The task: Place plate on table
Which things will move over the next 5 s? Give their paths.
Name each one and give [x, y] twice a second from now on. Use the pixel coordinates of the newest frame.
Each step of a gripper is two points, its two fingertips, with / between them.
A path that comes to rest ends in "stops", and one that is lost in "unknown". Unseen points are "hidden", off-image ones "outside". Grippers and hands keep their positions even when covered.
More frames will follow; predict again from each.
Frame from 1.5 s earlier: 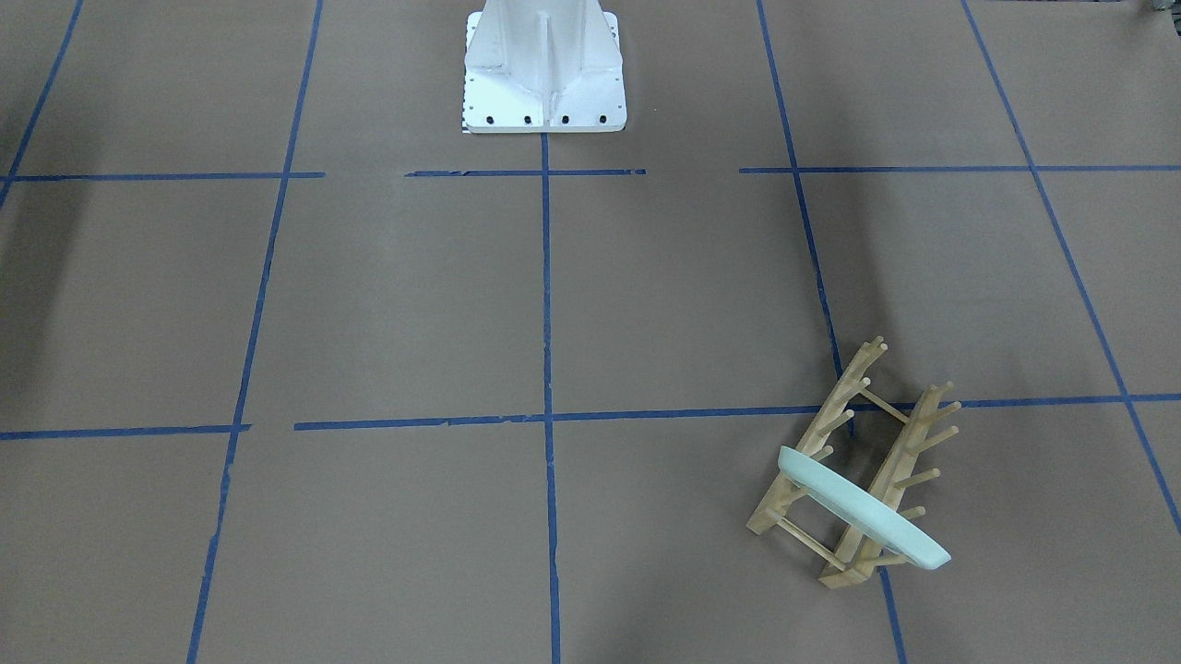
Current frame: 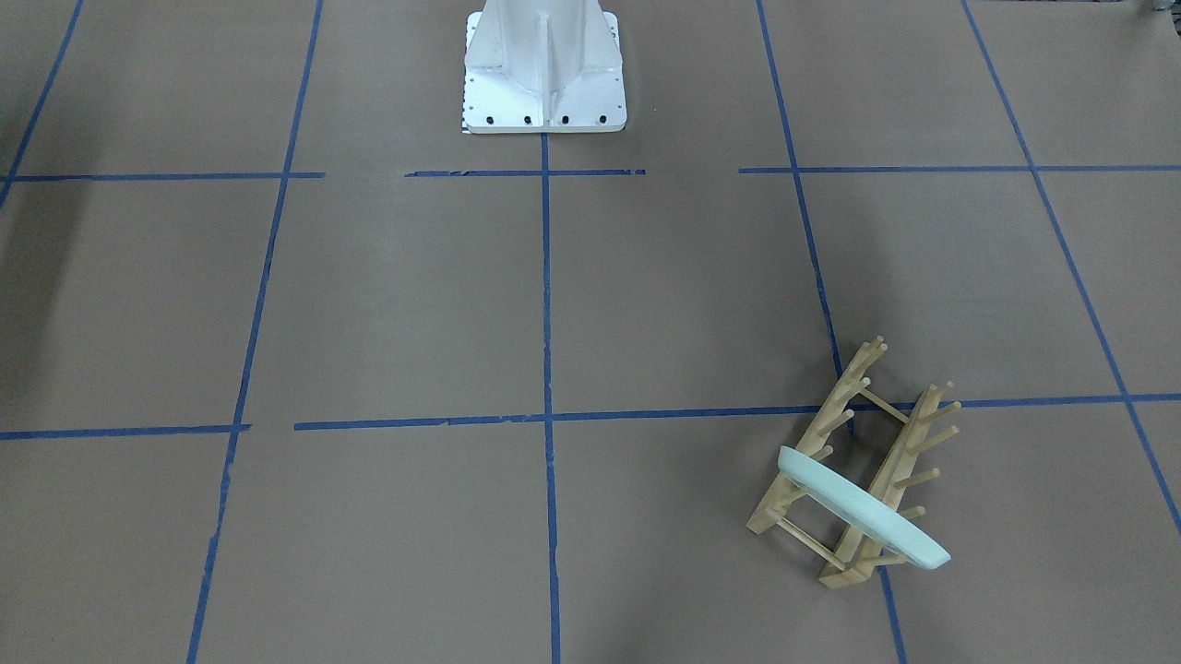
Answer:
light green plate: [864, 507] [864, 507] [864, 507] [865, 507] [867, 507] [869, 507] [912, 478] [968, 440] [978, 394] [882, 328] [803, 289]
robot's left gripper: outside [1092, 355]/[1054, 352] [914, 429]/[902, 453] [885, 474]/[873, 507] [882, 501]/[872, 525] [874, 515]/[873, 518] [909, 520]/[909, 522] [1003, 493]/[1004, 494] [1017, 370]/[1016, 371] [873, 270]/[871, 270] [736, 270]/[733, 270]

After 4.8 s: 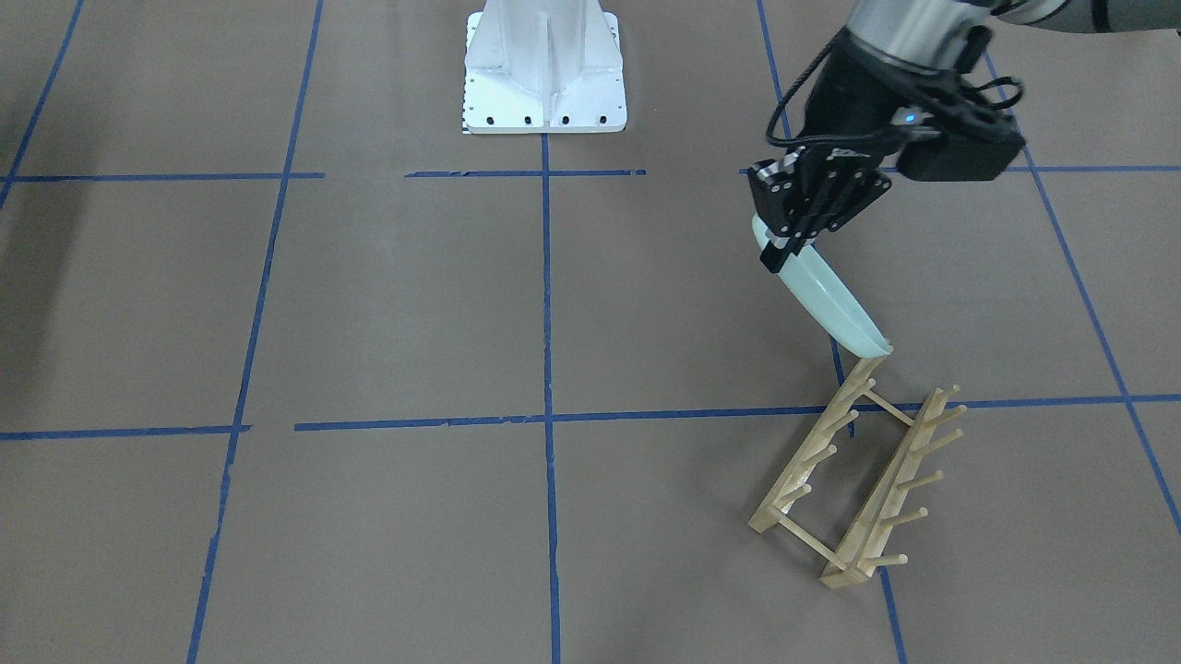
light green plate: [821, 288] [772, 290] [743, 295] [734, 309] [733, 323] stops
robot's left gripper: [776, 267]/[772, 267] [700, 277]/[696, 277] [677, 283]/[674, 283] [673, 294]/[667, 294] [682, 276]/[627, 276] [754, 290]/[672, 286] [922, 314]/[813, 294] outside/[1082, 288] outside outside outside

